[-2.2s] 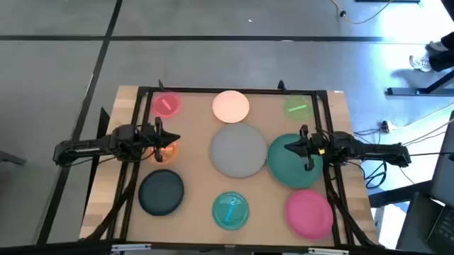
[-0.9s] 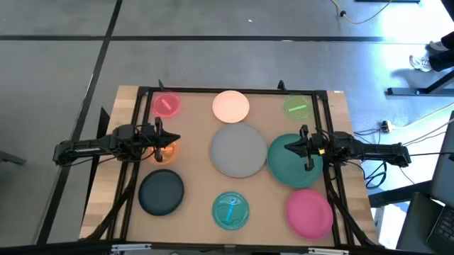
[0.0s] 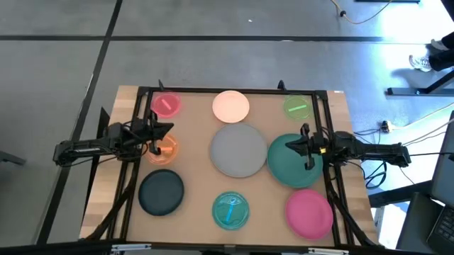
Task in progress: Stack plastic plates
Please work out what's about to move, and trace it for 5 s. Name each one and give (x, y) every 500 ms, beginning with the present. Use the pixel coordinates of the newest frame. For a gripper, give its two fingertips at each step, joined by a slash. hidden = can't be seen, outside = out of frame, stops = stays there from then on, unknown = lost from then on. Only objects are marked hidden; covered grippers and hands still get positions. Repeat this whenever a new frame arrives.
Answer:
large teal plate: (295, 161) (295, 161) (295, 161) (295, 161) (295, 161) (293, 160) (285, 159) (277, 157) (246, 148) (232, 149) (231, 149)
robot's right gripper: (285, 145)/(285, 144) (283, 140)/(283, 140) (280, 130)/(280, 130) (278, 135)/(280, 129) (281, 139)/(282, 131) (282, 139)/(282, 137) (282, 135)/(282, 135) (277, 131)/(277, 131) (255, 121)/(255, 121) (242, 124)/(242, 124) (237, 123)/(238, 121)

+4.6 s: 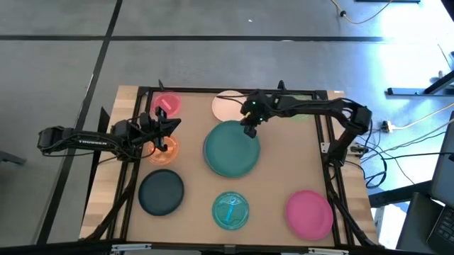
dark navy plate: (161, 192) (161, 192) (161, 192) (161, 192) (161, 192) (161, 192) (161, 192) (161, 192) (164, 194) (172, 197) (192, 180)
robot's left gripper: (181, 120)/(181, 120) (181, 120)/(181, 120) (193, 130)/(193, 130) (208, 136)/(208, 136) (193, 144)/(194, 151) (178, 157)/(178, 164) (178, 163)/(178, 170) (176, 169)/(176, 176) (176, 172)/(175, 178) (176, 177)/(176, 177) (189, 158)/(189, 158)
robot's right gripper: (241, 124)/(241, 124) (238, 124)/(239, 121) (240, 147)/(239, 141) (249, 179)/(247, 172) (249, 181)/(248, 174) (249, 180)/(247, 173) (248, 178)/(247, 171) (248, 178)/(247, 171) (248, 178)/(247, 171) (250, 178)/(248, 171) (255, 180)/(254, 173)

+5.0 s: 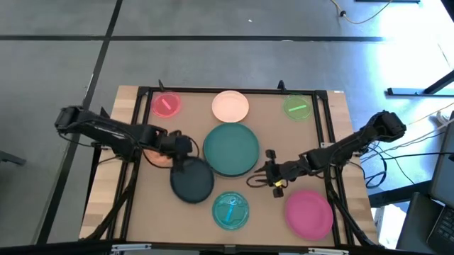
dark navy plate: (192, 180) (221, 147) (233, 145) (232, 147) stops
magenta plate: (309, 214) (309, 214) (309, 214) (309, 214) (309, 214) (309, 214) (309, 214) (308, 215) (306, 215) (305, 216) (287, 207)
robot's left gripper: (189, 158)/(189, 158) (209, 129)/(209, 129) (223, 127)/(223, 128) (223, 128)/(224, 129) (223, 128)/(225, 133) (225, 155)/(226, 161) (220, 168)/(221, 174) stops
robot's right gripper: (255, 180)/(254, 173) (255, 176)/(254, 169) (255, 175)/(254, 169) (255, 175)/(254, 169) (255, 175)/(254, 168) (258, 178)/(257, 171) (287, 196)/(286, 189) (297, 194)/(296, 188) (297, 196)/(296, 190) (296, 193)/(295, 192) (285, 187)/(285, 187)

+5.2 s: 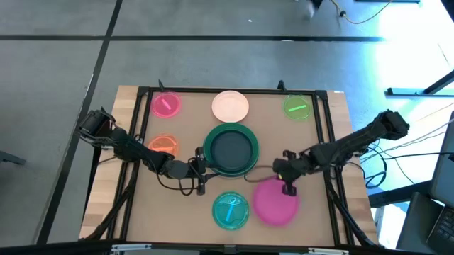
magenta plate: (275, 201) (252, 173) (242, 158) (232, 147) (231, 150) stops
robot's left gripper: (221, 168)/(221, 173) (221, 168)/(221, 173) (221, 169)/(221, 175) (222, 177)/(221, 183) (222, 176)/(221, 182) (222, 176)/(221, 182) (221, 176)/(221, 182) (225, 161)/(226, 166) (224, 135)/(226, 140) (212, 104)/(216, 108) (214, 102)/(217, 105)
robot's right gripper: (277, 178)/(277, 178) (259, 153)/(259, 153) (251, 130)/(251, 130) (243, 129)/(243, 129) (241, 132)/(242, 130) (242, 132)/(244, 127) (252, 139)/(253, 133) (268, 147)/(270, 141) (270, 148)/(272, 143) (270, 145)/(273, 140) (271, 143)/(274, 138)

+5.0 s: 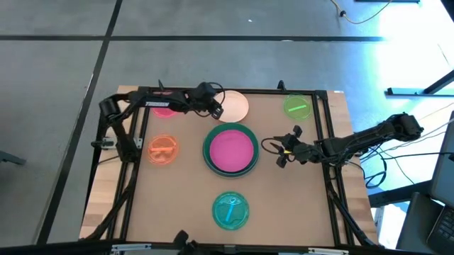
dark navy plate: (231, 149) (231, 149) (231, 149) (231, 155) stops
pale pink plate: (231, 106) (231, 106) (231, 106) (229, 111) (229, 110) (230, 129) (230, 148) (231, 156) stops
robot's left gripper: (214, 102)/(217, 105) (212, 104)/(215, 106) (212, 108)/(215, 110) (215, 106)/(215, 106) (217, 98)/(217, 98) (221, 106)/(221, 107) (227, 133)/(227, 133) (227, 135)/(227, 136) (227, 138)/(228, 139) (226, 137)/(227, 141) (203, 144)/(205, 148)

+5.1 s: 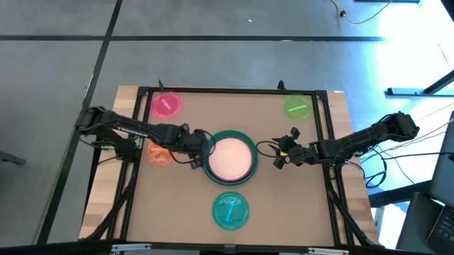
translucent orange plate: (162, 149) (162, 149) (162, 149) (170, 146) (178, 143) (194, 141) (228, 153) (231, 158) stops
robot's left gripper: (198, 145)/(199, 149) (182, 152)/(184, 155) (175, 155)/(178, 158) (174, 155)/(176, 157) (176, 154)/(176, 154) (197, 149)/(197, 149) (223, 167)/(223, 167) (225, 173)/(225, 173) (225, 168)/(225, 173) (223, 179)/(222, 184) (212, 169)/(212, 174)
robot's right gripper: (269, 145)/(272, 140) (269, 145)/(272, 140) (269, 145)/(272, 140) (269, 145)/(272, 140) (269, 145)/(272, 140) (269, 144)/(272, 140) (269, 144)/(272, 140) (269, 144)/(272, 140) (269, 145)/(272, 140) (270, 142)/(273, 138) (279, 124)/(283, 120)

